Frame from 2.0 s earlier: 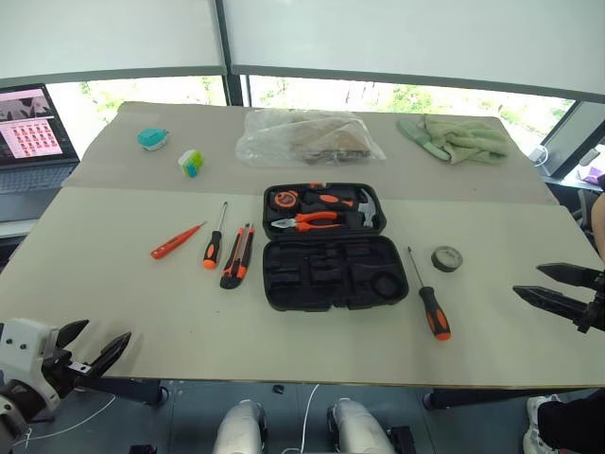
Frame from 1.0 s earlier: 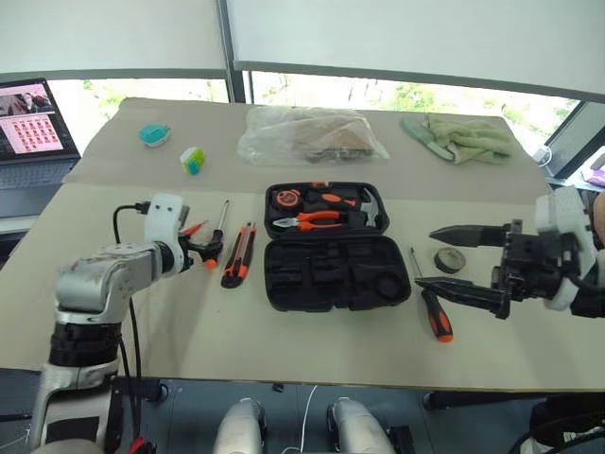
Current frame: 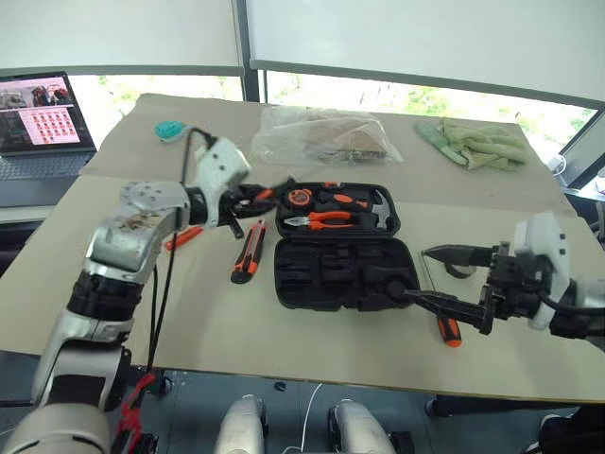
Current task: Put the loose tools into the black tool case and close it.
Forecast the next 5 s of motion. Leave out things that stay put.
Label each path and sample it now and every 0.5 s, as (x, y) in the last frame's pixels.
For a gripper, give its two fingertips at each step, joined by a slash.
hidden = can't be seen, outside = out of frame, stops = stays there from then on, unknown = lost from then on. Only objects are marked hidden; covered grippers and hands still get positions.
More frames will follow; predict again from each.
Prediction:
small black and orange screwdriver: (271, 192) (329, 247) (328, 246) (328, 246) (328, 246) (328, 246) (328, 246) (327, 246) (324, 247) stops
large black and orange screwdriver: (441, 303) (441, 303) (441, 303) (441, 303) (441, 303) (441, 303) (441, 303) (440, 302) (436, 300) (435, 298) (444, 288)
left gripper: (268, 189)/(274, 201) (304, 245)/(305, 253) (304, 243)/(305, 253) (316, 236)/(316, 242) (320, 245)/(319, 250) (322, 244)/(321, 250) (332, 243)/(331, 249) (331, 240)/(329, 251) (325, 232)/(318, 265) (317, 232)/(307, 277) (311, 232)/(303, 277)
right gripper: (422, 252)/(403, 293) (439, 257)/(414, 294) (440, 256)/(412, 294) (441, 256)/(413, 292) (446, 255)/(417, 289) (444, 253)/(414, 287) (445, 255)/(415, 288) (463, 272)/(428, 299) (487, 304)/(446, 321) (478, 315)/(442, 325) (463, 306)/(444, 308)

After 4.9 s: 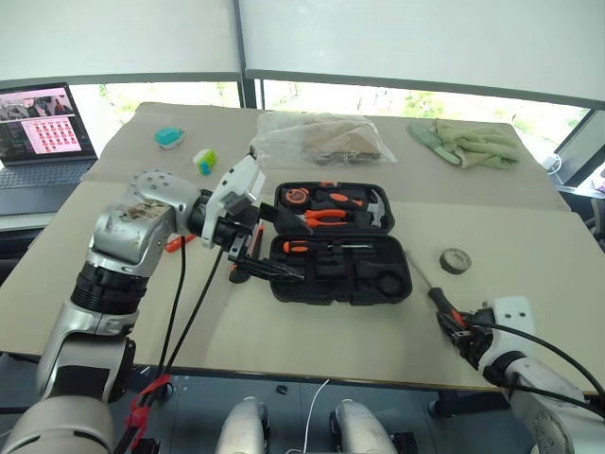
large black and orange screwdriver: (438, 296) (471, 257) (350, 245) (347, 250) (348, 253) (348, 254) (348, 255) (345, 257) (350, 260) (356, 260) (356, 260)
orange voltage tester pen: (185, 238) (182, 240) hidden hidden hidden hidden hidden hidden (190, 233) (196, 232) (199, 225)
left gripper: (313, 233)/(304, 277) (302, 232)/(296, 277) (267, 240)/(266, 286) (262, 236)/(264, 281) (262, 232)/(266, 278) (264, 231)/(267, 276) (266, 230)/(269, 274) (258, 227)/(266, 269) (127, 281)/(156, 305) (103, 246)/(134, 272) (145, 231)/(165, 250)
right gripper: (457, 313)/(439, 315) (488, 276)/(467, 281) (372, 240)/(372, 257) (368, 242)/(368, 258) (366, 246)/(365, 259) (355, 249)/(355, 259) (344, 253)/(345, 259) (343, 245)/(341, 255) (372, 232)/(368, 253) (372, 232)/(366, 285) (383, 244)/(371, 296)

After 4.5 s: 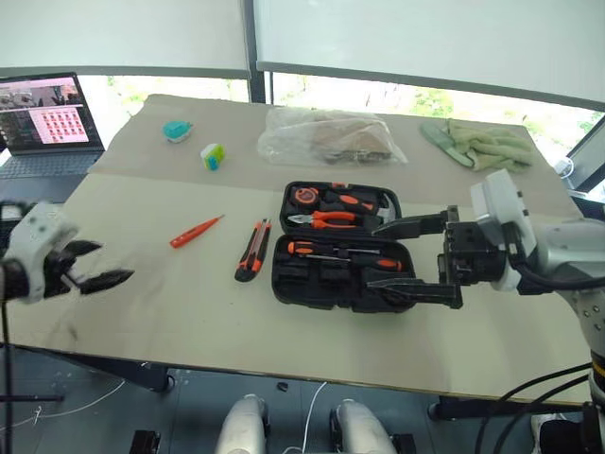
orange voltage tester pen: (196, 232) (199, 225) (202, 218) (290, 220) (308, 258) (313, 260) (313, 264) (313, 264) (313, 265) (310, 265) (306, 266)
left gripper: (103, 246)/(134, 272) (145, 231)/(165, 250) (187, 216)/(196, 228) (286, 216)/(288, 227) (301, 253)/(301, 263) (307, 255)/(307, 265) (309, 256)/(304, 273) (315, 248)/(315, 253) (320, 255)/(320, 260) (320, 260)/(319, 265) (283, 254)/(287, 264)
right gripper: (372, 232)/(366, 285) (383, 244)/(371, 296) (394, 255)/(377, 307) (410, 281)/(389, 327) (413, 277)/(387, 319) (411, 280)/(385, 322) (408, 274)/(381, 315) (409, 274)/(382, 313) (406, 270)/(379, 307) (409, 263)/(379, 300) (396, 255)/(370, 293)

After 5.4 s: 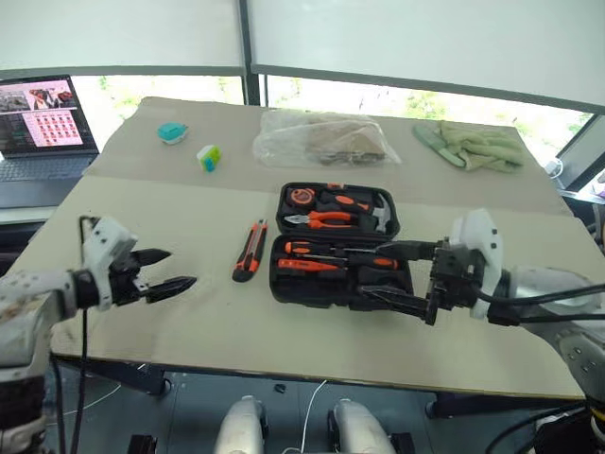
orange and black utility knife: (251, 251) (253, 250) (255, 250) (269, 220) (299, 205) (338, 282) (337, 288) (337, 290) (336, 290) (330, 290) (328, 291)
left gripper: (172, 253)/(197, 279) (206, 254)/(228, 272) (240, 254)/(260, 265) (262, 223)/(277, 236) (284, 204)/(291, 223) (316, 274)/(314, 292) (320, 278)/(317, 288) (332, 279)/(328, 283) (335, 278)/(331, 283) (322, 281)/(318, 286) (321, 273)/(316, 281)
right gripper: (374, 249)/(357, 288) (375, 250)/(357, 290) (375, 250)/(356, 291) (381, 252)/(359, 292) (393, 258)/(370, 297) (411, 273)/(386, 313) stops

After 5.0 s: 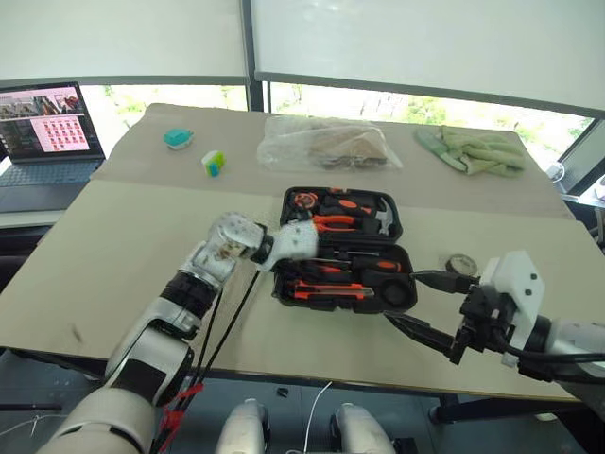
small black and orange screwdriver: (329, 253) (337, 253) (329, 252) (336, 252) (332, 252) (335, 252) (336, 252) (336, 252) (336, 252) (335, 254) (327, 271)
large black and orange screwdriver: (356, 263) (364, 265) (356, 263) (363, 264) (360, 263) (362, 264) (363, 264) (363, 264) (363, 264) (362, 266) (357, 286)
orange voltage tester pen: (313, 269) (320, 270) (313, 270) (319, 269) (315, 269) (318, 269) (319, 269) (319, 269) (319, 269) (318, 272) (309, 289)
orange and black utility knife: (328, 291) (335, 292) (327, 291) (333, 292) (330, 292) (332, 292) (333, 292) (333, 292) (333, 292) (333, 295) (324, 316)
roll of black tape: (461, 267) (471, 270) (461, 265) (469, 268) (461, 261) (406, 281) (403, 293) (404, 295) (402, 296) (402, 298) (398, 323)
black tool case: (344, 251) (351, 251) (343, 250) (350, 250) (347, 250) (349, 250) (350, 250) (350, 250) (350, 250) (349, 252) (343, 271)
left gripper: (321, 273)/(316, 281) (311, 207)/(307, 253) (323, 213)/(317, 262) (333, 212)/(326, 261) (326, 224)/(322, 272) (326, 248)/(321, 297) (328, 253)/(320, 302) (309, 243)/(308, 278) (282, 235)/(287, 253) (269, 254)/(270, 258) (268, 275)/(268, 280)
right gripper: (410, 274)/(383, 312) (573, 322)/(527, 336) (532, 268)/(493, 289) (462, 264)/(448, 279) (452, 258)/(447, 266) (399, 281)/(393, 290) (397, 293)/(391, 303) (419, 279)/(410, 289) (436, 261)/(426, 271) (421, 261)/(419, 265) (418, 299)/(418, 304)

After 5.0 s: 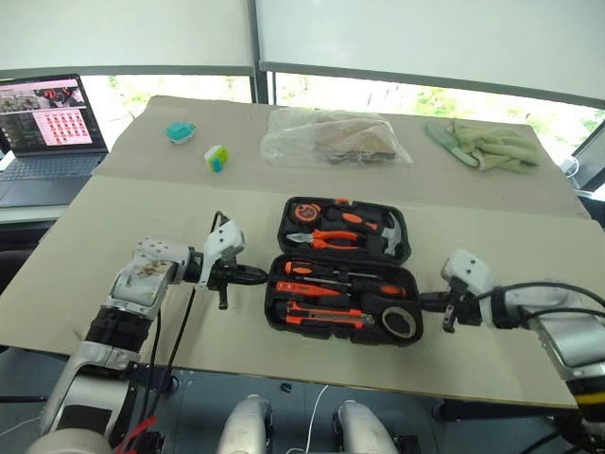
small black and orange screwdriver: (327, 271) (327, 287) (325, 286) (323, 285) (327, 278) (326, 271) hidden hidden hidden hidden hidden
large black and orange screwdriver: (357, 286) (354, 304) (351, 303) (349, 301) (355, 294) (353, 287) hidden hidden hidden hidden hidden
orange voltage tester pen: (309, 289) (305, 304) (303, 303) (301, 302) (306, 296) (305, 288) hidden hidden hidden hidden hidden
orange and black utility knife: (324, 316) (317, 332) (315, 331) (312, 330) (319, 323) (317, 315) hidden hidden hidden hidden hidden
roll of black tape: (398, 323) (392, 347) (390, 346) (388, 345) (395, 335) (390, 327) hidden hidden hidden hidden hidden
black tool case: (343, 271) (341, 288) (339, 287) (337, 286) (343, 271) (345, 260) (335, 282) (331, 299) (338, 298) (347, 292) (349, 290)
left gripper: (268, 275)/(268, 280) (258, 303)/(257, 307) (272, 266)/(271, 271) (282, 236)/(281, 241) (284, 228)/(283, 232) (279, 223)/(279, 228) (219, 231)/(239, 247) (228, 232)/(243, 247) (269, 248)/(269, 254) (291, 245)/(291, 250) (327, 277)/(325, 282)
right gripper: (418, 299)/(418, 304) (418, 325)/(418, 330) (408, 288)/(408, 292) (400, 258)/(400, 263) (410, 249)/(410, 254) (417, 247)/(416, 252) (435, 286)/(422, 304) (414, 350)/(406, 363) (394, 346)/(393, 351) (409, 315)/(408, 319) (391, 341)/(390, 345)

